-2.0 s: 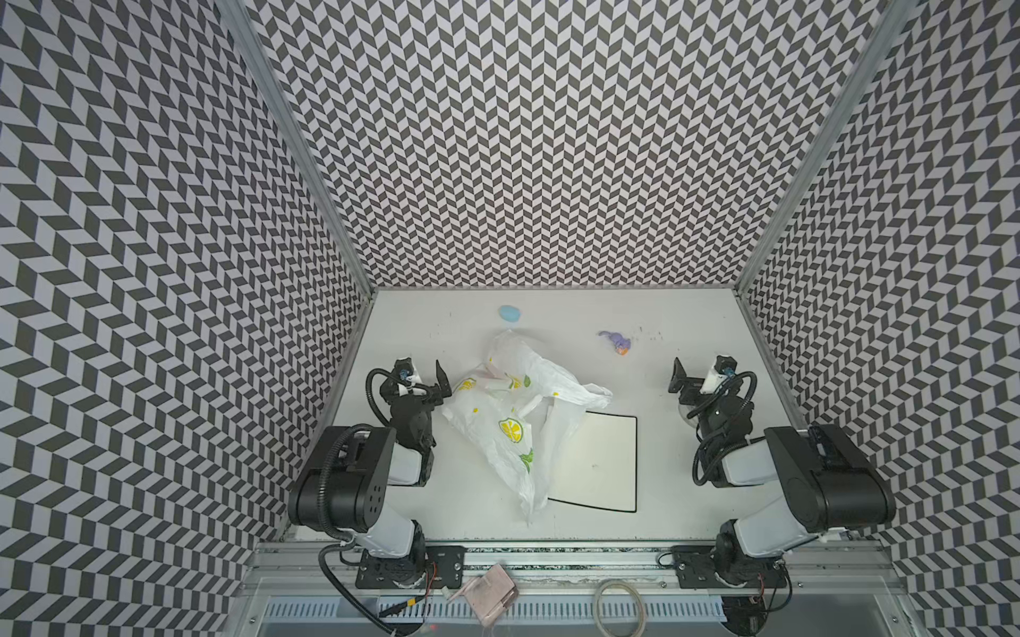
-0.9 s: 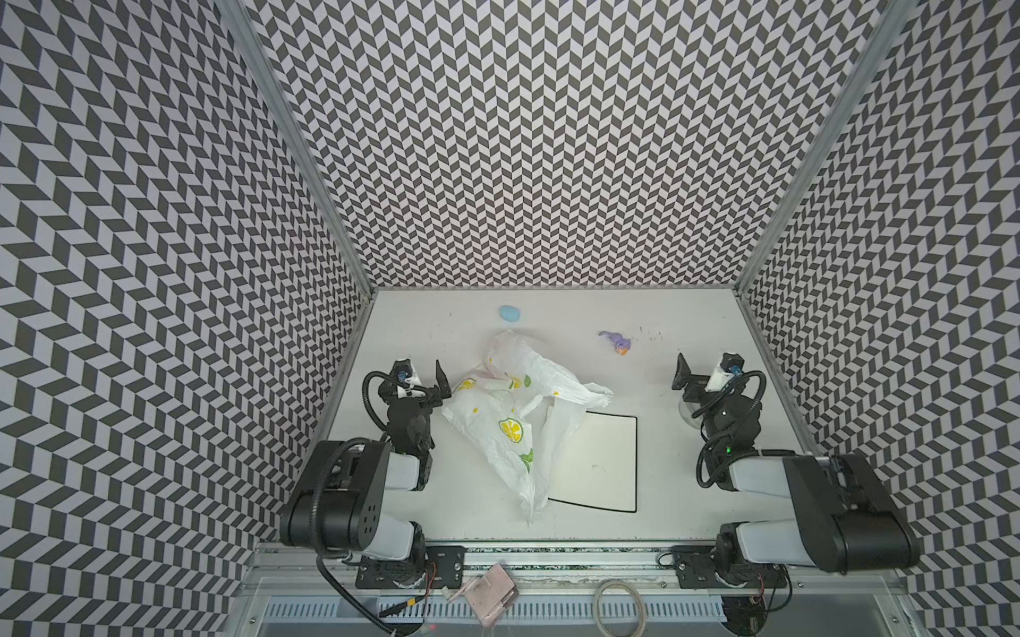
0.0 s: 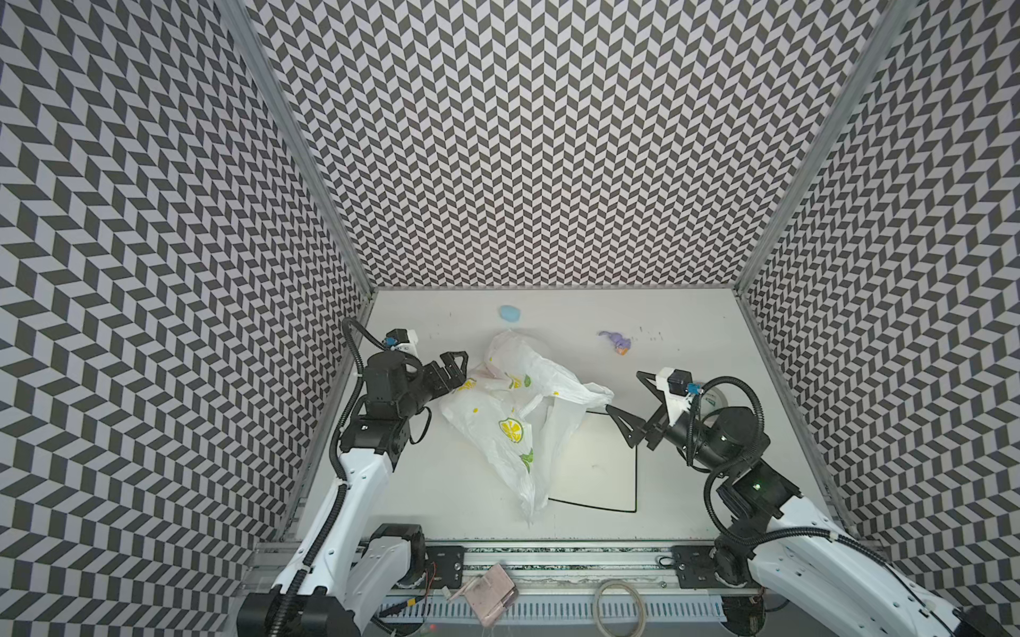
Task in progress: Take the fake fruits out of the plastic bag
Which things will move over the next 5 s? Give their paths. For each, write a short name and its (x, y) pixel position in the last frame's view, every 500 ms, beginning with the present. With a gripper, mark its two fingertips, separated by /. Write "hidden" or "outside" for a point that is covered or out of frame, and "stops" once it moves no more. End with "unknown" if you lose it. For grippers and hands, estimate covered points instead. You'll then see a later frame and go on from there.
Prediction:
white plastic bag with lemon print: (518, 414) (516, 412) (511, 396) (506, 379) (504, 360) (515, 347) (520, 341) (526, 350) (527, 353) (528, 356) (528, 363)
robot's left gripper: (435, 369)/(466, 354) (449, 430)/(474, 405) (473, 423)/(476, 419) (452, 358)/(462, 347) (430, 355)/(468, 336) (443, 401)/(489, 386) (467, 419)/(511, 412) (481, 401)/(482, 401) (492, 408)/(493, 408) (497, 409)/(498, 409) (488, 409)/(489, 409)
robot's right gripper: (607, 406)/(635, 376) (577, 405)/(586, 391) (564, 379)/(565, 378) (561, 346)/(562, 345) (545, 314)/(546, 314) (537, 308)/(538, 308) (535, 304)/(536, 304) (561, 326)/(562, 326) (577, 356)/(601, 354) (576, 369)/(591, 352) (532, 382)/(538, 369)

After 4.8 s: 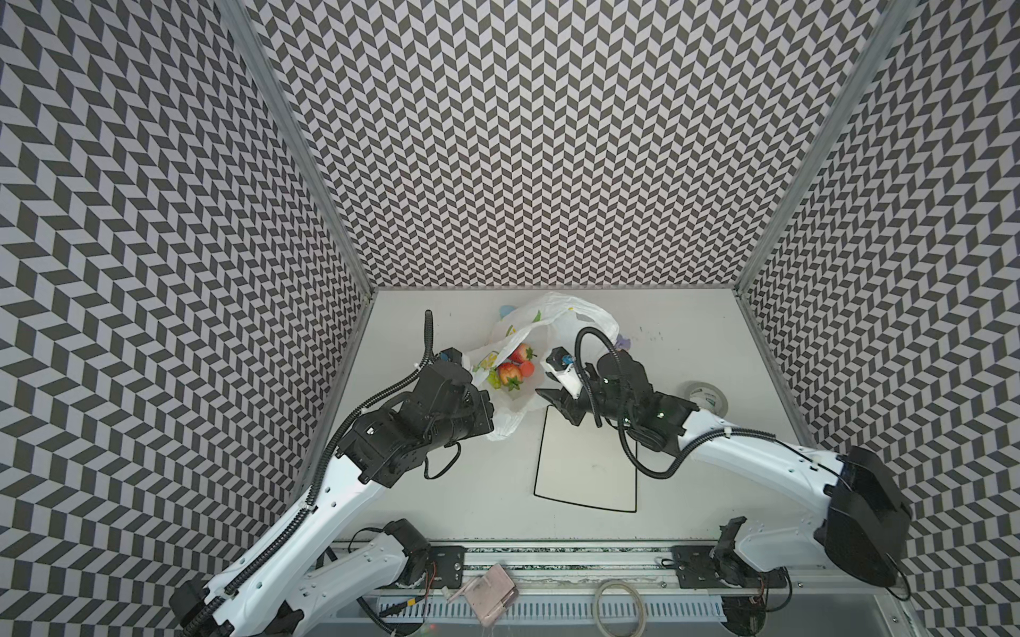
white plastic bag with lemon print: (529, 358) (526, 369) (522, 377) (522, 375) (515, 380) (513, 378) (512, 377) (512, 374) (515, 367) stops
orange-red fake strawberry: (508, 374) (508, 375) (507, 376) (506, 375) (510, 373) hidden hidden (502, 368) (515, 386) (554, 426) (568, 438)
robot's left gripper: (492, 408)/(493, 408) (486, 411)/(487, 411) (481, 427)/(482, 427) (481, 431)/(482, 431) (475, 444)/(477, 444) (477, 440)/(478, 440) (479, 437)/(480, 436) (478, 428)/(479, 427) (478, 421)/(479, 421) stops
robot's right gripper: (537, 390)/(547, 375) (532, 380)/(535, 367) (529, 407)/(532, 390) (510, 387)/(523, 378) (500, 377)/(522, 375) (497, 365)/(520, 367) (494, 368)/(516, 370) (498, 374)/(514, 373) (496, 380)/(511, 375) (549, 441)/(562, 429) (555, 431)/(570, 425)

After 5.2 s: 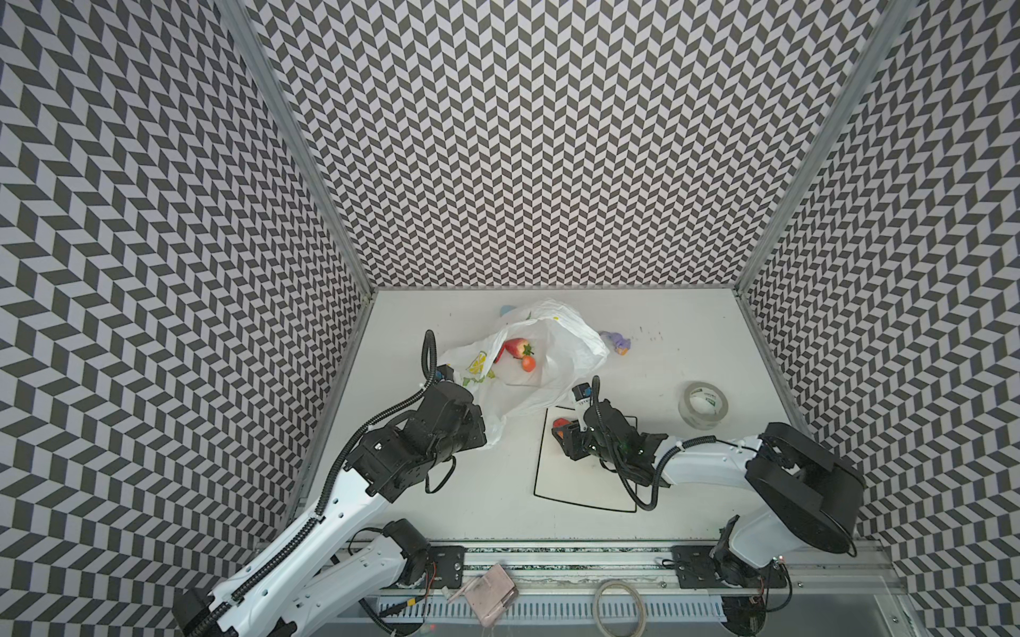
small round fake peach: (528, 363) (528, 363) (528, 363) (528, 363) hidden hidden hidden hidden hidden (523, 392) (574, 421)
robot's left gripper: (477, 419)/(479, 419) (477, 419)/(478, 419) (477, 419)/(478, 419) (479, 420)/(480, 420) (478, 421)/(479, 421) (480, 434)/(481, 434) stops
robot's right gripper: (554, 431)/(570, 426) (549, 425)/(573, 418) (568, 425)/(587, 414) (516, 386)/(530, 380) (513, 378)/(530, 375) (519, 369)/(538, 369) (516, 364)/(534, 364) (516, 363)/(530, 363) (517, 373)/(528, 373) (510, 384)/(522, 382) (565, 427)/(577, 422)

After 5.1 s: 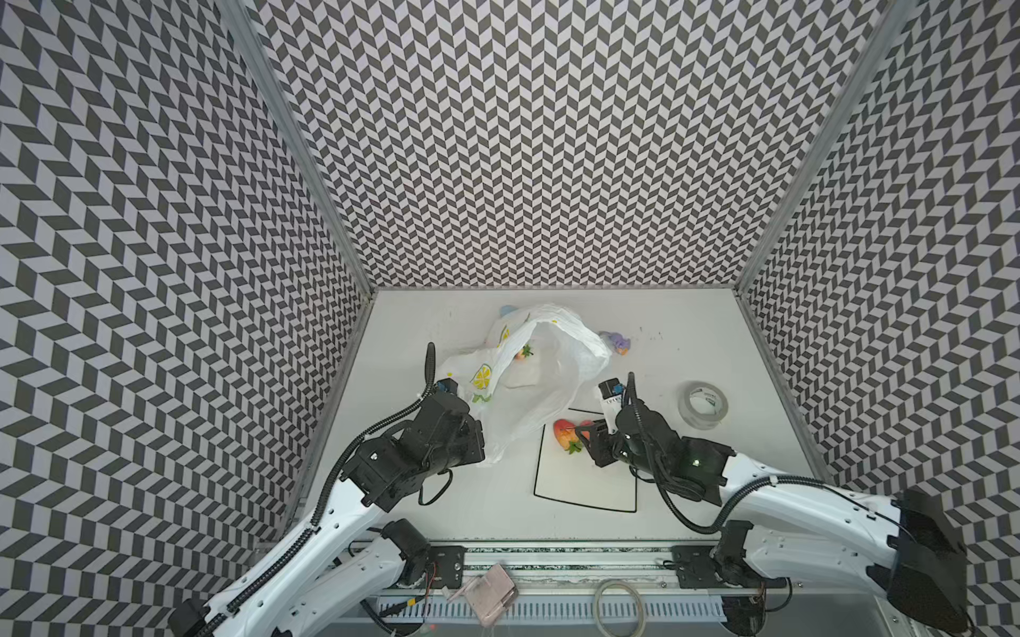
robot's right gripper: (577, 430)/(589, 426) (593, 417)/(604, 421) (582, 419)/(593, 427) (591, 412)/(611, 427) (615, 383)/(634, 378) (527, 404)/(542, 387) (509, 394)/(525, 391) (509, 359)/(524, 372) (509, 341)/(522, 362) (514, 332)/(524, 351) (515, 337)/(522, 348)

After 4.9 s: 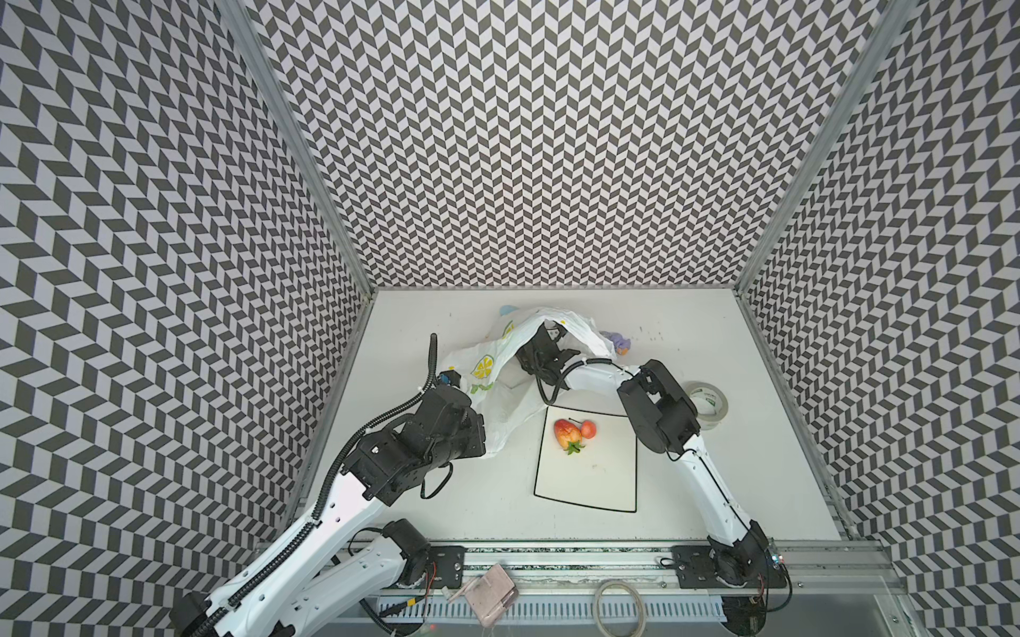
red fake strawberry: hidden hidden (519, 374) (553, 401) (617, 435) (614, 432) stops
robot's right gripper: (516, 336)/(522, 348) (515, 348)/(523, 358) (511, 368)/(520, 373) (541, 400)/(551, 398) (613, 433)/(626, 434) (608, 428)/(621, 430) (607, 420)/(631, 424) (595, 413)/(616, 405) (533, 403)/(550, 395) (507, 380)/(523, 387) (494, 362)/(512, 372)

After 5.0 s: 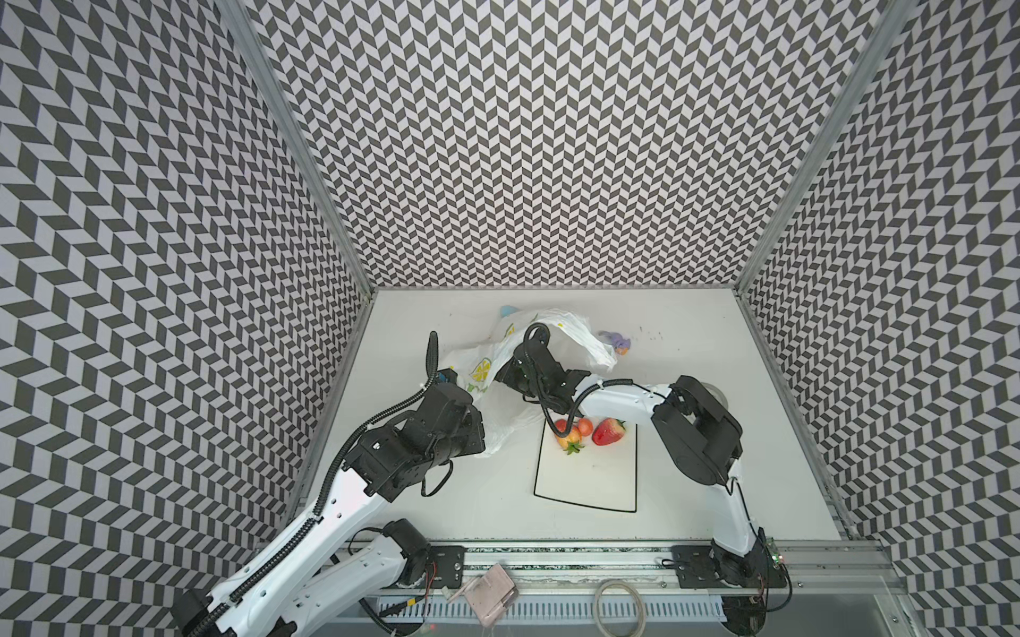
green fake pear: hidden hidden hidden hidden hidden hidden (510, 374) (529, 393) (582, 428) (616, 456) (617, 459)
robot's right gripper: (494, 362)/(512, 372) (487, 364)/(506, 375) (472, 366)/(495, 379) (463, 369)/(486, 379) (470, 368)/(488, 376) (484, 354)/(500, 364) (499, 361)/(514, 370) (518, 379)/(533, 380) (576, 424)/(593, 421) (613, 448)/(633, 452) (607, 446)/(636, 453)

